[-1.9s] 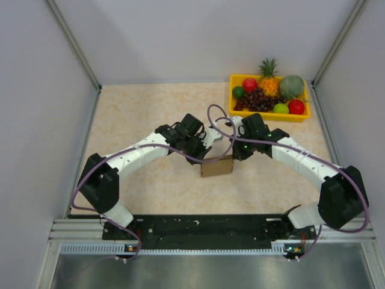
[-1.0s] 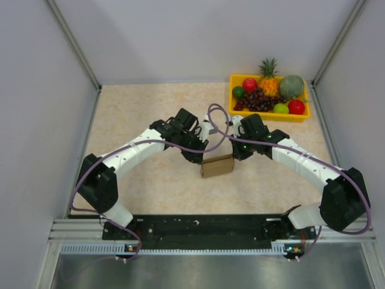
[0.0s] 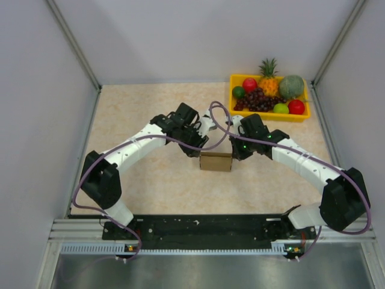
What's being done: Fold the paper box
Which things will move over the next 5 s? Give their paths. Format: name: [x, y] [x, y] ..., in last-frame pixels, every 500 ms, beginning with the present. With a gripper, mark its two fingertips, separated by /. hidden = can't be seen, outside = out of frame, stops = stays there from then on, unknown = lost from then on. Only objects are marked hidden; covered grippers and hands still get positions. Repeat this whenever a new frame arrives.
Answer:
robot's left gripper: [195, 151]/[198, 156] [198, 153]/[200, 156] [199, 154]/[199, 154] [200, 157]/[200, 157] [202, 156]/[202, 156] [205, 154]/[205, 154] [205, 156]/[205, 156] [205, 153]/[205, 153] [204, 152]/[204, 152] [205, 147]/[205, 147] [203, 154]/[205, 155]

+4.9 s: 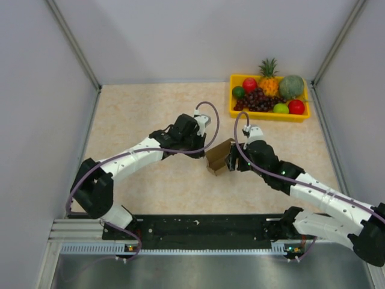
brown cardboard box: [221, 157] [227, 170] [228, 171] [228, 172] [228, 172] [227, 172] [227, 172] stops
robot's left gripper: [203, 154]/[204, 155] [209, 155]/[213, 158] [227, 174]/[228, 175] [228, 177]/[229, 177] [229, 176]/[230, 177] [212, 175]/[216, 176] [204, 182]/[205, 181] [215, 179]/[215, 179] [210, 179]/[210, 179] [212, 182]/[212, 182] [215, 181]/[215, 181]
robot's right gripper: [226, 159]/[239, 157] [242, 157]/[255, 160] [242, 161]/[251, 163] [245, 169]/[250, 170] [244, 171]/[250, 172] [238, 162]/[254, 164] [235, 158]/[247, 161] [234, 166]/[242, 169] [233, 165]/[241, 168] [232, 167]/[239, 170] [231, 168]/[239, 170]

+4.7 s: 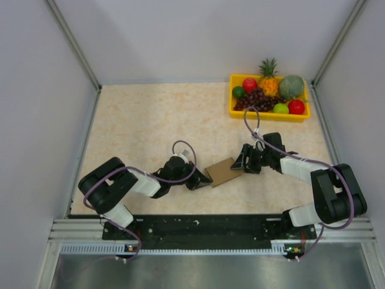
robot's left gripper: [213, 181]/[213, 181] [212, 181]/[213, 181] [199, 186]/[205, 186] [208, 172]/[216, 173] [202, 178]/[210, 180] [210, 165]/[216, 168] [220, 172]/[224, 175] [220, 175]/[223, 177] stops
robot's right gripper: [231, 168]/[239, 171] [232, 168]/[239, 170] [233, 168]/[239, 170] [234, 168]/[238, 169] [234, 167]/[244, 169] [236, 173]/[245, 179] [239, 174]/[245, 178] [244, 173]/[244, 173] [241, 175]/[241, 175] [239, 176]/[239, 176] [239, 180]/[239, 180]

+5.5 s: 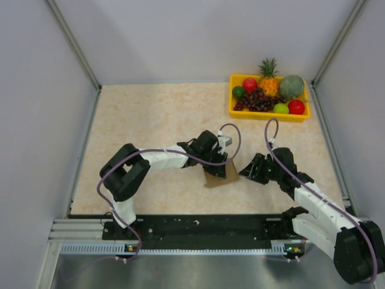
robot's left gripper: [223, 176]/[226, 177] [223, 176]/[226, 177] [223, 176]/[226, 178] [222, 176]/[227, 178] [220, 175]/[226, 178] [205, 178]/[212, 181] [200, 183]/[207, 183] [203, 182]/[209, 182] [204, 183]/[211, 183] [204, 183]/[210, 183] [204, 187]/[209, 186]
robot's right gripper: [240, 174]/[246, 177] [235, 173]/[238, 174] [236, 175]/[241, 176] [236, 178]/[239, 179] [235, 179]/[237, 179] [234, 175]/[236, 176] [234, 174]/[237, 175] [233, 172]/[236, 172] [231, 172]/[234, 173] [230, 173]/[233, 174] [228, 173]/[230, 174]

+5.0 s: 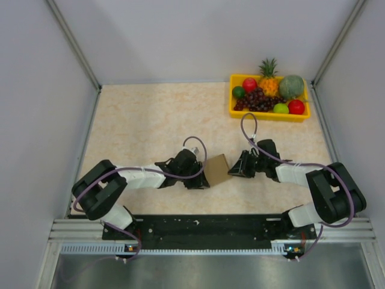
robot's left gripper: [204, 187]/[209, 186] [204, 180]/[206, 179] [202, 179]/[206, 179] [202, 180]/[203, 180] [197, 182]/[204, 182] [191, 178]/[203, 180] [190, 174]/[202, 177] [181, 166]/[194, 164] [198, 154]/[207, 154] [197, 168]/[206, 168] [197, 172]/[207, 174]
robot's right gripper: [228, 173]/[230, 174] [227, 172]/[229, 173] [226, 173]/[229, 175] [226, 172]/[227, 172] [227, 174]/[230, 176] [227, 171]/[235, 173] [229, 172]/[237, 172] [213, 179]/[221, 174] [214, 183]/[221, 183] [218, 163]/[225, 164] [216, 184]/[221, 181]

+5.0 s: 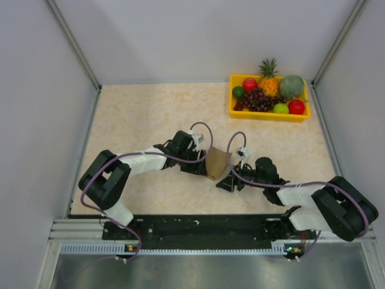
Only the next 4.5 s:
robot's left gripper: [197, 172]/[207, 174] [195, 170]/[205, 172] [212, 168]/[214, 169] [214, 173]/[215, 173] [211, 167]/[215, 168] [207, 169]/[209, 170] stops
robot's right gripper: [216, 184]/[222, 180] [218, 178]/[223, 175] [224, 173]/[229, 172] [219, 182]/[222, 181] [218, 184]/[222, 181] [218, 183]/[221, 181] [217, 180]/[220, 178] [215, 179]/[218, 177] [218, 178]/[221, 176] [216, 180]/[218, 178]

